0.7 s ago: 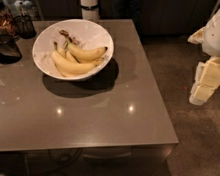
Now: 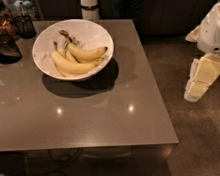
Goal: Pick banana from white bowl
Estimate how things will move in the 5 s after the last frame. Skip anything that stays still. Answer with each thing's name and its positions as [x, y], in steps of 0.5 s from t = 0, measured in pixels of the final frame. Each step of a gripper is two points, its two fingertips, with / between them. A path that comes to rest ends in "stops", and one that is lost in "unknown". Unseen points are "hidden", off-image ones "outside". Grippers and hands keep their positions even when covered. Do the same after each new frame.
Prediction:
robot gripper: [190, 99]/[187, 39] [178, 91]/[178, 36] [166, 83]/[169, 33] [151, 75]/[156, 29] [129, 65]/[136, 25] [108, 56]/[115, 20] [93, 51]/[102, 20] [83, 48]/[93, 23] [79, 48]/[89, 28] [78, 51]/[88, 34] [79, 53]/[89, 38]

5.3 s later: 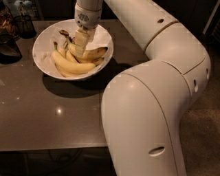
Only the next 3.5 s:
yellow banana with long stem: [84, 52] [84, 52] [84, 52] [85, 51] [85, 51] [86, 53] [87, 55] [87, 56]
robot gripper: [79, 56]/[89, 42] [80, 58]/[90, 45] [81, 62]/[90, 48] [83, 60]/[90, 49] [85, 59]/[90, 50] [89, 63]/[94, 53] [92, 67]/[98, 55] [95, 70]/[101, 56]

